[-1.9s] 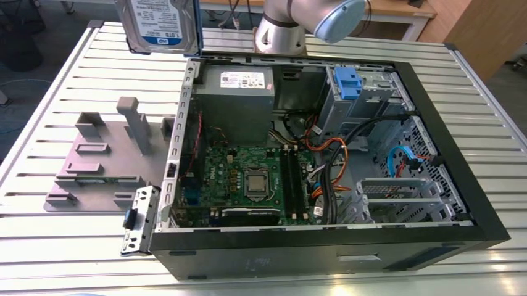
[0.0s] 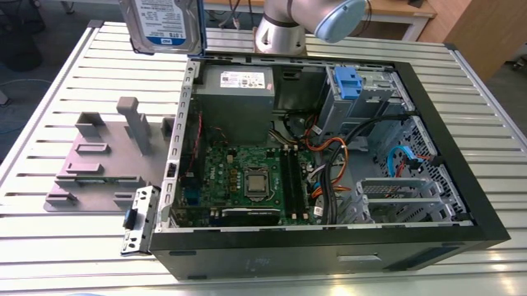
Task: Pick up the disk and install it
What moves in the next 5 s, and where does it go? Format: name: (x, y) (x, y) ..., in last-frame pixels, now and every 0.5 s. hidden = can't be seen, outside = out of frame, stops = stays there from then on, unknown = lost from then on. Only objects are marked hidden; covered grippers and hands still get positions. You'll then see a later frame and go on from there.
hard disk in blue caddy: (164, 21) (165, 21) (166, 21) (168, 21) (169, 21) (171, 21) (172, 21) (174, 21) stops

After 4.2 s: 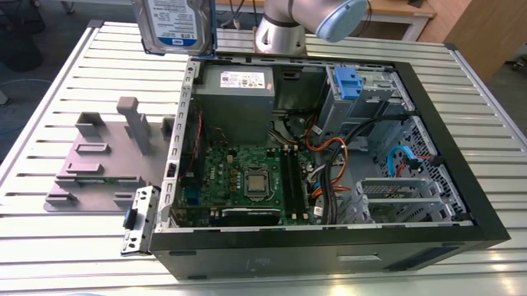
hard disk in blue caddy: (175, 21) (176, 21) (177, 21) (179, 21) (180, 21) (181, 21) (182, 21) (183, 21) stops

